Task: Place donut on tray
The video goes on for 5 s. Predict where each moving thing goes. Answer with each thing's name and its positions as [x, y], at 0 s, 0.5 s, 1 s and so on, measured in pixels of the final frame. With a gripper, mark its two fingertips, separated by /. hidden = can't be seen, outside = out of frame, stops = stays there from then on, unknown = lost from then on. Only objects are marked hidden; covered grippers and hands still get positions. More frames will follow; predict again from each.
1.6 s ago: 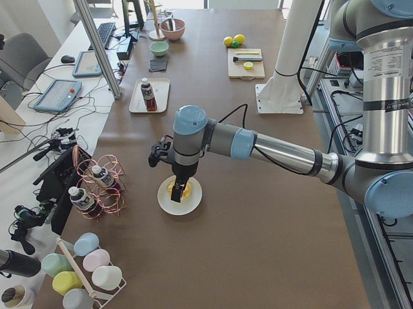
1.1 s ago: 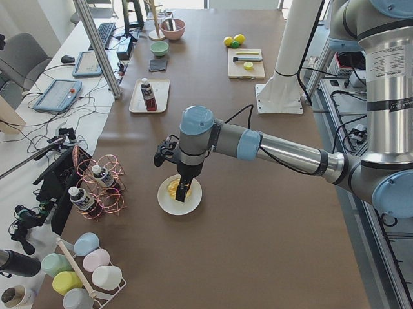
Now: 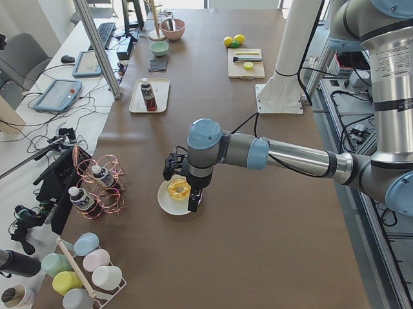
white plate: [179, 195] [179, 195] [179, 195] [179, 195] [179, 195] [179, 195] [181, 190] [183, 186] [185, 179] [189, 126] [192, 98]
yellow glazed donut: [179, 189] [179, 189] [179, 189] hidden hidden hidden hidden hidden [185, 176] hidden hidden
robot's left gripper: [192, 208]/[197, 186] [194, 206]/[198, 184] [196, 213]/[201, 191] [174, 214]/[180, 194] [176, 215]/[182, 197] [178, 216]/[184, 199] [179, 218]/[184, 202] [181, 211]/[182, 208] [174, 181]/[174, 180] [182, 138]/[182, 138] [194, 107]/[194, 106]
robot's right gripper: outside outside outside outside outside outside outside outside outside [201, 1]/outside [197, 15]/[199, 12]

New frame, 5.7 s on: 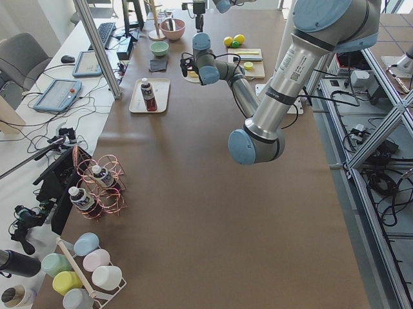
white plate: [197, 73] [198, 69] [199, 65] [200, 60] [197, 60] [197, 60] [197, 60] [188, 63] [173, 67] [159, 72] [149, 84]
yellow glazed donut: [196, 71] [198, 67] [199, 63] [200, 59] [197, 58] [197, 58] [197, 58] [188, 61] [173, 64] [159, 70] [150, 81]
robot's left gripper: [201, 84]/[201, 84] [205, 77]/[205, 76] [207, 73]/[206, 72] [206, 70]/[206, 70] [204, 70]/[204, 70] [203, 70]/[203, 69] [202, 70]/[202, 69] [200, 74]/[198, 66] [200, 83]/[196, 69] [202, 88]/[197, 74] [201, 92]/[196, 77]
robot's right gripper: [198, 35]/[200, 33] [200, 44]/[202, 41] [200, 47]/[203, 44] [201, 48]/[204, 46] [202, 50]/[204, 48] [203, 51]/[204, 49] [204, 51]/[204, 50] [204, 51]/[204, 51] [190, 55]/[190, 55] [165, 69]/[166, 69] [161, 81]/[162, 81]

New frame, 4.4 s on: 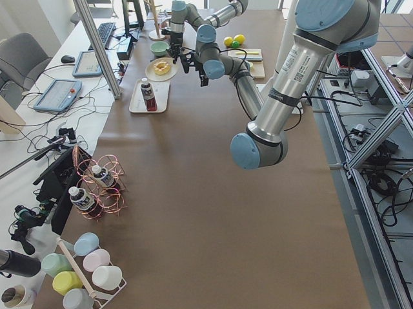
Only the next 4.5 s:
white plate: [161, 70] [151, 81] [147, 87] stops
yellow glazed donut: [161, 67] [152, 79] [148, 85] stops
robot's left gripper: [202, 87]/[197, 73] [201, 91]/[196, 77] [201, 92]/[195, 78] [200, 94]/[195, 79] [192, 109]/[193, 95] [186, 138]/[191, 123] [187, 169]/[194, 150] [185, 196]/[193, 174] [190, 207]/[197, 184] [192, 214]/[199, 191]
robot's right gripper: [169, 66]/[170, 66] [161, 79]/[162, 79] [159, 82]/[161, 82] [155, 76]/[166, 76] [165, 57]/[174, 52] [182, 32]/[184, 25] [192, 15]/[192, 8] [200, 5]/outside [201, 3]/outside [202, 2]/outside

